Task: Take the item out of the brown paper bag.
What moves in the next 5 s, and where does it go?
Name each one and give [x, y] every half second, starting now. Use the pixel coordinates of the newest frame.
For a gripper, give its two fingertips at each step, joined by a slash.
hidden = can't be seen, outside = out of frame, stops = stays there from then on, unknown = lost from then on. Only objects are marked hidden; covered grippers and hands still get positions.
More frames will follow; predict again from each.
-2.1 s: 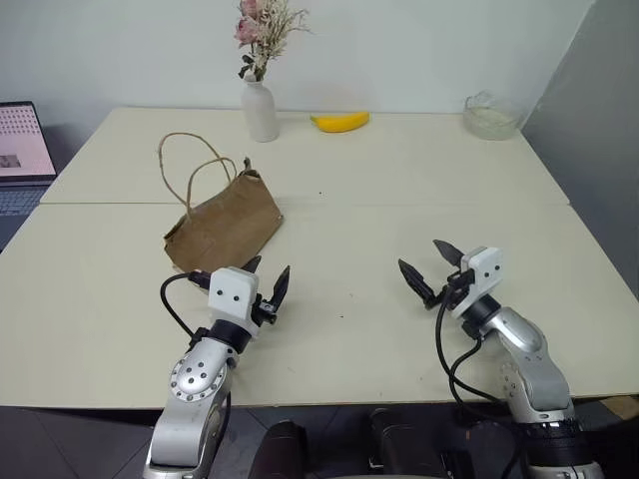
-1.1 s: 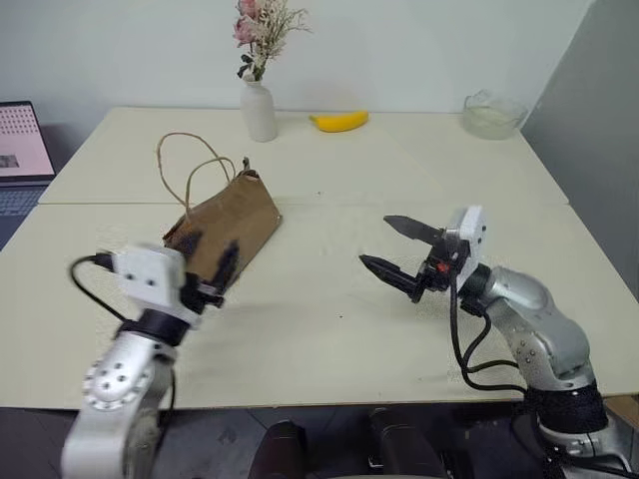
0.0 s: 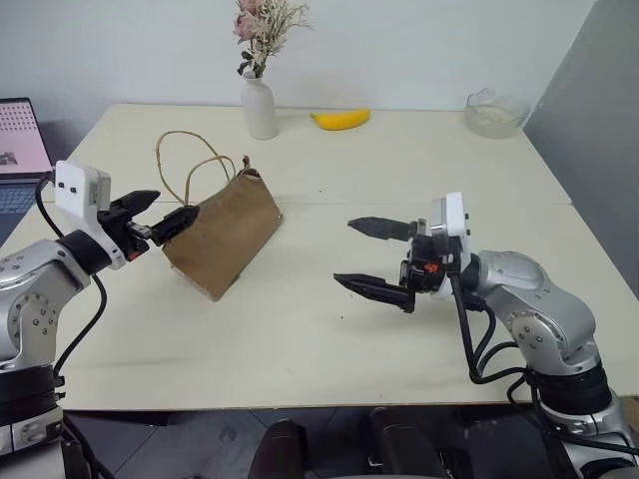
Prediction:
brown paper bag: [223, 229] [223, 229] [221, 229] [215, 208] [279, 191] [316, 188] [322, 198] [321, 198] [329, 191] [318, 196] [309, 203]
left gripper: [160, 193]/[199, 208] [181, 170]/[217, 186] [198, 154]/[209, 162] [227, 122]/[229, 126] [294, 98]/[296, 102] [343, 96]/[345, 101] [352, 110]/[353, 114] [349, 114]/[351, 118] [360, 101]/[361, 106] [341, 114]/[344, 119] [320, 126]/[332, 144]
right gripper: [347, 223]/[333, 275] [342, 231]/[329, 284] [341, 235]/[329, 289] [358, 236]/[343, 289] [389, 233]/[366, 282] [405, 236]/[377, 279] [410, 242]/[381, 283] [411, 243]/[381, 284] [411, 242]/[381, 282] [411, 242]/[381, 283] [407, 236]/[378, 276]

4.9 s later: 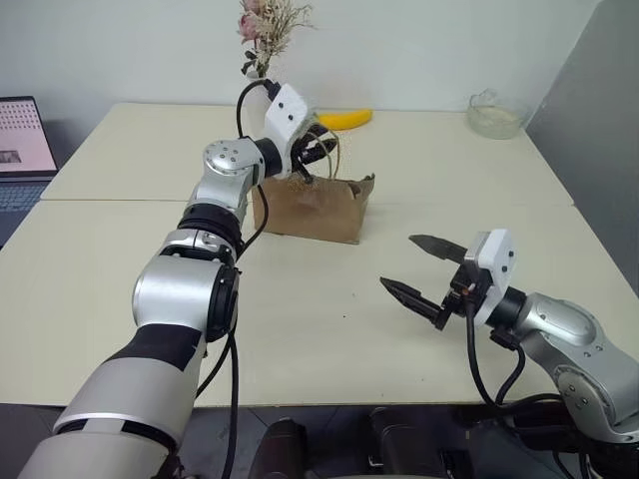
brown paper bag: [310, 204] [309, 200] [297, 199] [309, 198] [303, 212] [307, 263] stops
left gripper: [329, 127]/[338, 141] [286, 124]/[307, 157] [234, 197]/[260, 230] [237, 245]/[276, 268] [238, 288]/[270, 321] [209, 270]/[243, 317] [270, 309]/[277, 352] [311, 334]/[305, 361] [311, 323]/[310, 330] [308, 329]/[308, 350] [309, 339]/[306, 363]
right gripper: [408, 237]/[379, 277] [401, 233]/[374, 272] [385, 164]/[363, 194] [342, 155]/[347, 179] [333, 209]/[332, 215] [338, 244]/[338, 256] [367, 280]/[364, 307] [380, 309]/[376, 346] [353, 337]/[353, 377] stops

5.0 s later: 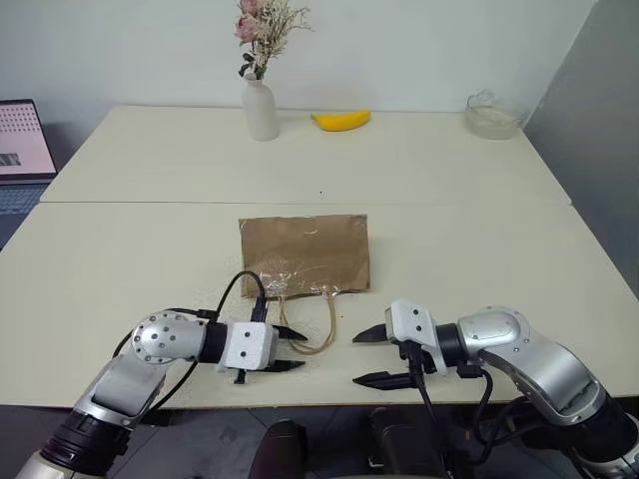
brown paper bag: [305, 259] [305, 259] [303, 258] [302, 257] [298, 250] [304, 236] [303, 250] [299, 245] [307, 242] [304, 242] [298, 234]
yellow-orange mango: hidden hidden hidden hidden [312, 254] [318, 241] [313, 249] [312, 243] [316, 242] [316, 238] [308, 237]
left gripper: [309, 339]/[306, 363] [313, 349]/[313, 352] [313, 303]/[313, 307] [307, 272]/[307, 277] [291, 153]/[293, 157] [297, 144]/[298, 148] [321, 176]/[323, 180] [318, 163]/[319, 167] [308, 133]/[310, 137] [308, 126]/[310, 130] [305, 129]/[306, 133]
right gripper: [352, 340]/[352, 380] [352, 342]/[352, 382] [319, 333]/[319, 372] [304, 336]/[302, 355] [305, 344]/[305, 348] [315, 331]/[315, 335] [337, 280]/[332, 310] [322, 245]/[307, 269] [326, 237]/[307, 268] [310, 231]/[297, 259] [304, 225]/[291, 254]

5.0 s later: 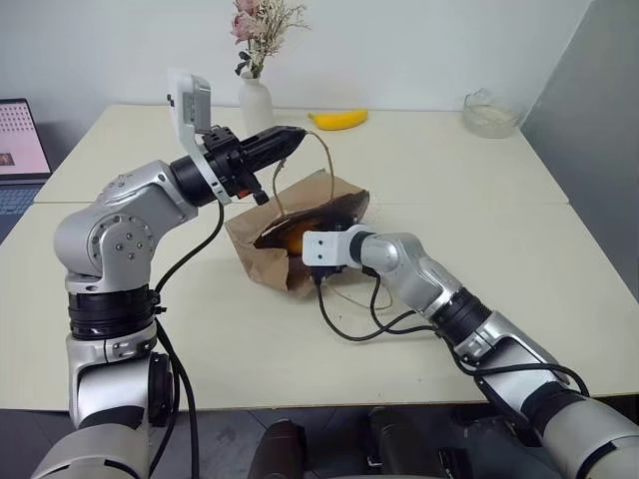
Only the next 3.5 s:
yellow-orange mango: [308, 237] [307, 237] [309, 236] [307, 234] [310, 237] [330, 235] [446, 216] [439, 226]
left gripper: [305, 129]/[306, 133] [298, 128]/[300, 132] [295, 126]/[297, 130] [294, 122]/[296, 126] [291, 125]/[293, 129] [285, 133]/[287, 137] [284, 143]/[286, 146] [283, 142]/[285, 145]
right gripper: [304, 225]/[291, 254] [309, 223]/[297, 255] [315, 220]/[305, 252] [300, 222]/[284, 249] [307, 222]/[292, 249] [324, 207]/[319, 246] [446, 195]/[433, 224] [439, 211]/[428, 252]

